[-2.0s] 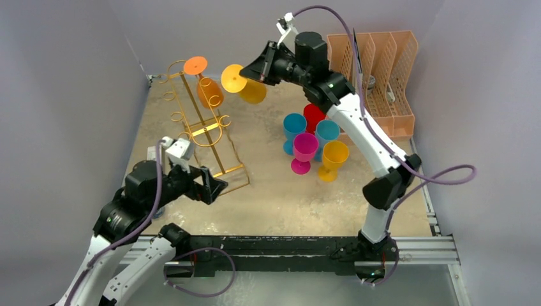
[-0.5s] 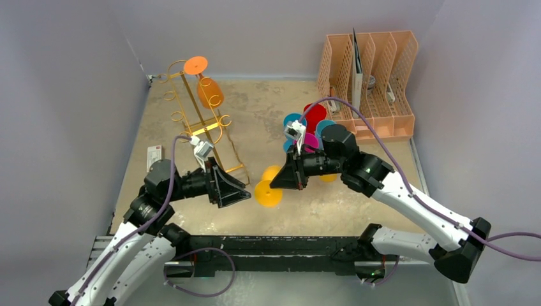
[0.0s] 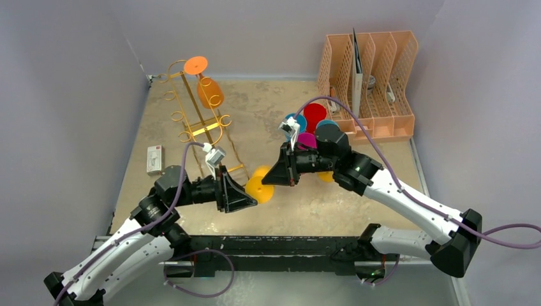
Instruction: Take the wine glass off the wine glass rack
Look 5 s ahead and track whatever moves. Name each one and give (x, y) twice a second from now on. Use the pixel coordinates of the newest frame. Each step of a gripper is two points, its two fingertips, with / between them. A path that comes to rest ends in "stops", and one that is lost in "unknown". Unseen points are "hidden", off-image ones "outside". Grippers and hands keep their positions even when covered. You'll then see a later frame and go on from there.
robot's left gripper: (255, 196)/(257, 200) (262, 198)/(263, 200) (262, 199)/(263, 200) (260, 204)/(260, 205) (255, 212)/(255, 213) (253, 214)/(253, 215) (254, 209)/(254, 211) (252, 209)/(252, 211) (253, 209)/(253, 210) (253, 208)/(253, 209) (252, 198)/(251, 210)
robot's right gripper: (262, 181)/(262, 181) (261, 183)/(261, 183) (262, 185)/(262, 184) (269, 186)/(274, 176) (280, 171)/(295, 160) (276, 147)/(289, 142) (267, 147)/(274, 145) (264, 152)/(267, 152) (262, 155)/(263, 155) (262, 158)/(262, 158) (262, 159)/(262, 159)

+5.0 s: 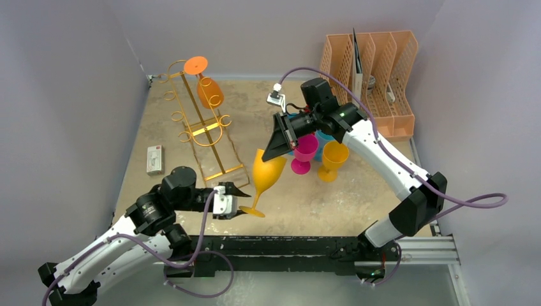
yellow wine glass: (265, 177) (266, 176) (269, 171) (275, 164) (277, 150) (273, 139) (269, 134) stops
robot's left gripper: (252, 198)/(251, 210) (252, 197)/(251, 211) (249, 191)/(249, 208) (242, 186)/(245, 204) (229, 174)/(240, 199) (224, 173)/(237, 198) stops
robot's right gripper: (262, 159)/(262, 159) (262, 159)/(262, 159) (264, 157)/(264, 157) (274, 161)/(274, 161) (271, 150)/(271, 150) (262, 140)/(262, 140) (258, 135)/(258, 135) (258, 133)/(258, 132) (256, 131)/(259, 127) (255, 129)/(260, 123) (247, 111)/(257, 104)

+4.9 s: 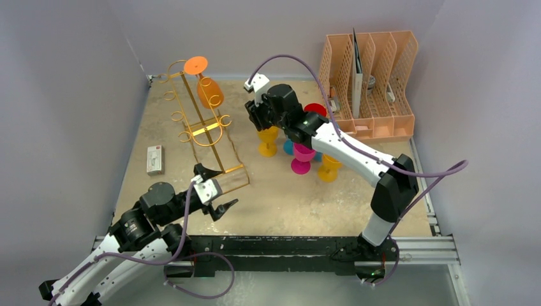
orange wine glass: (206, 85) (206, 85) (206, 85) (206, 85) (204, 81) (204, 75) (206, 70) (208, 66) (210, 65) (213, 64) (224, 61)
robot's right gripper: (250, 117)/(258, 110) (238, 87)/(249, 84) (217, 70)/(227, 72) (209, 58)/(218, 63) (202, 66)/(209, 69) (203, 65)/(204, 66) (204, 63)/(204, 63) (205, 59)/(205, 59) (207, 59)/(207, 59) (209, 58)/(209, 58) (218, 50)/(218, 50)

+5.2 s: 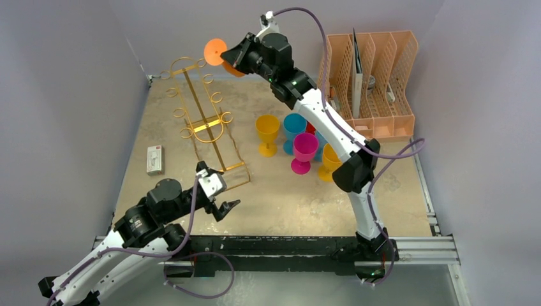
orange wine glass: (228, 60) (251, 85) (271, 114) (274, 143) (268, 172) (263, 183) (258, 183) (255, 181) (253, 182) (256, 184) (258, 187)
robot's left gripper: (225, 173)/(240, 200) (219, 170)/(238, 192) (219, 177)/(238, 191) (232, 185)/(244, 196) (251, 193)/(256, 201) (257, 198)/(258, 201) (258, 200)/(258, 201) (254, 206)/(254, 207) (248, 215)/(248, 216) (247, 219)/(247, 220) (246, 221)/(246, 222)
robot's right gripper: (222, 55)/(222, 55) (253, 77)/(253, 77) (274, 116)/(274, 116) (275, 167)/(275, 167) (272, 189)/(272, 189) (265, 189)/(265, 189) (265, 191)/(265, 191) (267, 193)/(271, 185) (275, 176)/(287, 167) (266, 166)/(276, 161) (259, 166)/(265, 164)

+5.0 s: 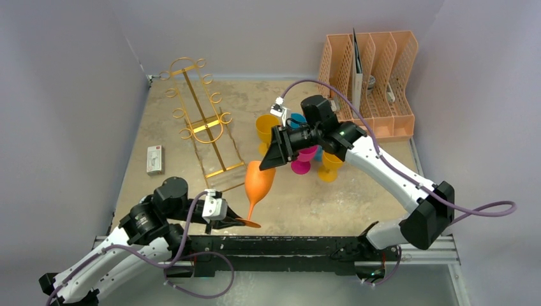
orange wine glass: (258, 187) (262, 191) (263, 192) (263, 191) (269, 187) (278, 175) (281, 160) (275, 156) stops
robot's left gripper: (246, 221)/(246, 223) (245, 224)/(245, 225) (244, 224)/(244, 225) (244, 218)/(243, 226) (244, 207)/(244, 226) (236, 192)/(241, 220) stops
robot's right gripper: (260, 168)/(264, 166) (263, 175)/(264, 175) (264, 179)/(264, 179) (264, 180)/(264, 180) (264, 179)/(264, 179) (274, 173)/(274, 173) (275, 162)/(275, 162) (267, 165)/(267, 165) stops

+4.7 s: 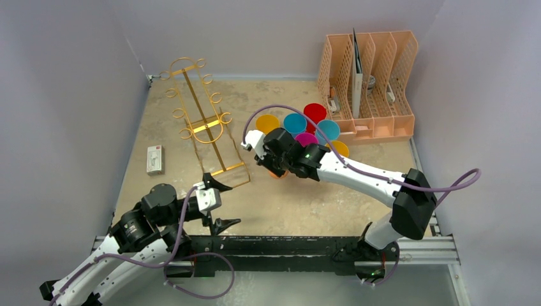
robot's left gripper: (233, 189)/(241, 219) (233, 189)/(241, 219) (234, 189)/(241, 219) (234, 189)/(241, 219) (234, 189)/(241, 219) (234, 189)/(241, 219) (234, 189)/(241, 219) (220, 178)/(239, 198) (183, 181)/(208, 185) (168, 133)/(204, 138) (160, 95)/(198, 103)
robot's right gripper: (268, 167)/(269, 164) (269, 164)/(270, 162) (269, 162)/(269, 162) (270, 160)/(270, 160) (269, 160)/(270, 160) (269, 162)/(271, 158) (267, 158)/(271, 151) (268, 176)/(274, 168) (281, 168)/(289, 160) (293, 145)/(315, 132) (313, 125)/(336, 118)

